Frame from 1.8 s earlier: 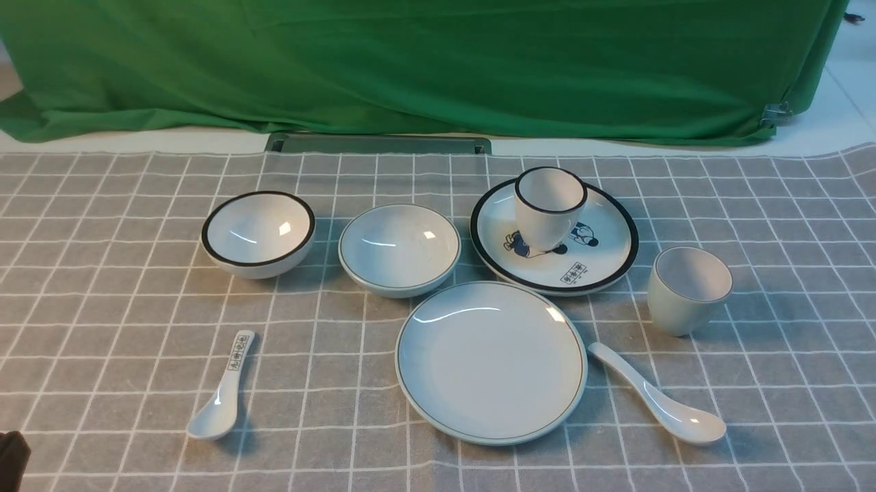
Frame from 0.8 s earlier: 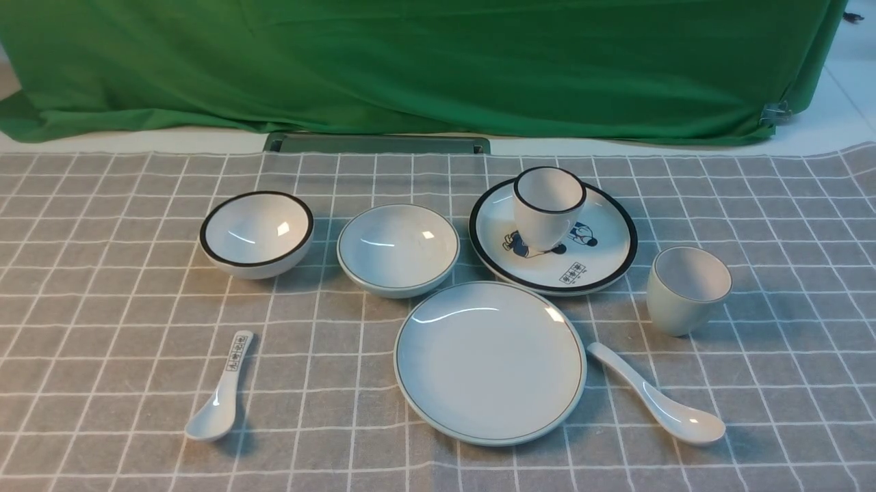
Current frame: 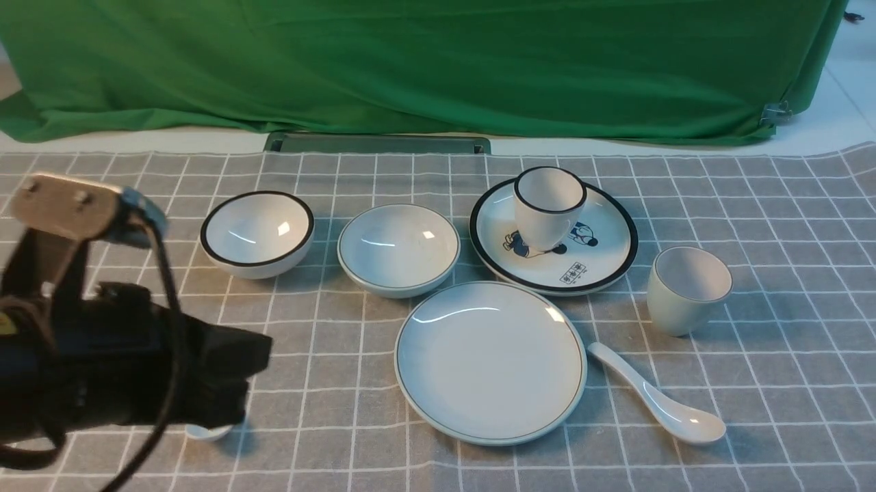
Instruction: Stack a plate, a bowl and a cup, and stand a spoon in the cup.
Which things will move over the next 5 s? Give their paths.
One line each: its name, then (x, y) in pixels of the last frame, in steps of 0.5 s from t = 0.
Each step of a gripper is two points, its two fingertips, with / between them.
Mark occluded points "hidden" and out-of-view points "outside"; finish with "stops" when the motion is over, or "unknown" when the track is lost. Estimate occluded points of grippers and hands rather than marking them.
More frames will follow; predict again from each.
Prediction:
pale bowl with thin rim: (398, 251) (398, 251) (398, 251) (398, 251) (398, 251) (412, 247) (459, 291) (496, 345) stops
robot's left gripper: (247, 344)/(249, 345) (266, 377)/(267, 378) (338, 303)/(340, 305) (372, 252)/(370, 286) (390, 268)/(382, 302) (389, 285)/(389, 288) (521, 356)/(521, 360) (517, 384)/(516, 389) (498, 364)/(499, 422) (495, 251)/(518, 299) (337, 313)/(338, 314)
robot's right gripper: outside outside outside (867, 405)/outside (867, 405)/outside (871, 416)/outside (872, 420)/outside outside (869, 444)/outside (788, 426)/(826, 393) (704, 315)/(735, 290)

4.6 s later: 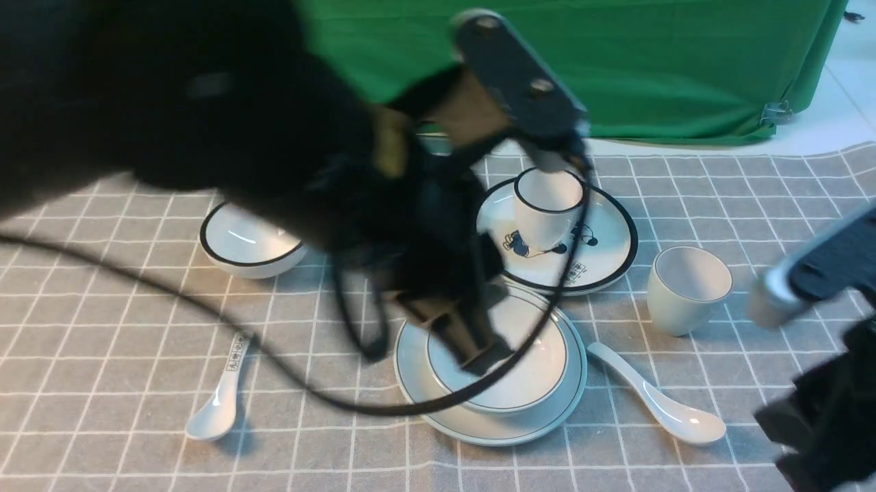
plain pale cup: (688, 290) (688, 290) (688, 290) (699, 299) (535, 318) (517, 329) (502, 331) stops
robot's left gripper: (474, 255)/(487, 277) (303, 336)/(303, 337) (239, 373)/(240, 374) (239, 373)/(240, 374) (239, 374)/(240, 375) (242, 386)/(243, 387) stops
robot's right gripper: (765, 403)/(802, 370) (681, 303)/(711, 281) (656, 294)/(695, 275) (659, 306)/(665, 303) (494, 322)/(500, 316) (476, 346)/(482, 341) (461, 345)/(492, 317) (618, 286)/(645, 258) (627, 373)/(655, 349) (609, 374)/(636, 351) (618, 394)/(628, 383)

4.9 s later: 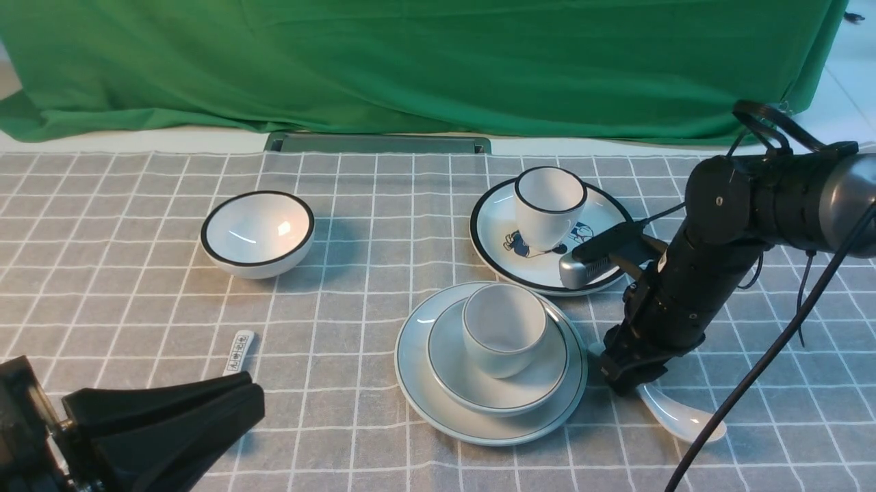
plain white spoon: (661, 399) (648, 394) (553, 288) (492, 243) (486, 276) (485, 291) (485, 299) stops
robot's left gripper: (242, 388)/(243, 390) (243, 396)/(244, 397) (243, 396)/(244, 398) (243, 397)/(244, 399) (243, 401)/(244, 403) (243, 400)/(244, 402) (168, 398)/(170, 399) (225, 487)/(226, 489) outside stops
robot's right gripper: (614, 389)/(635, 370) (628, 389)/(639, 378) (573, 225)/(592, 217) (472, 219)/(491, 209) (467, 257)/(484, 248) (459, 244)/(494, 225) (597, 370)/(603, 363) (674, 430)/(678, 425) outside outside outside

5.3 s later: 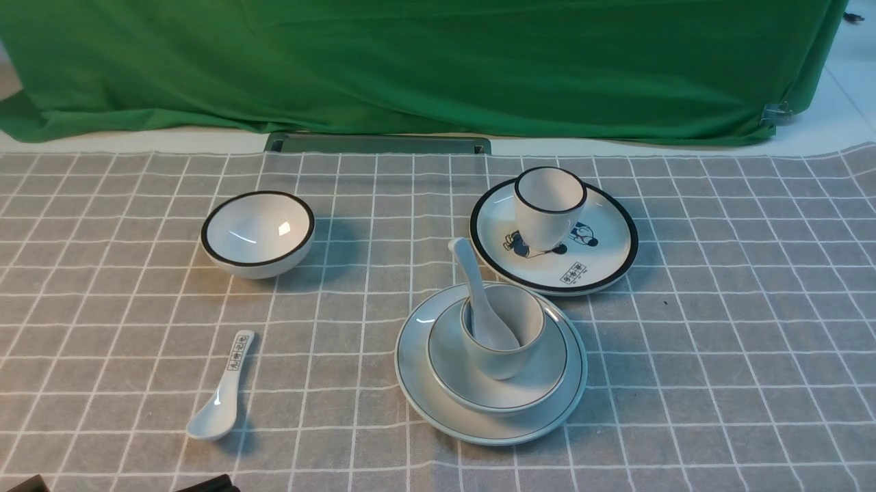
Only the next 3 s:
robot's left gripper: outside (136, 416)/(138, 417) outside outside stops

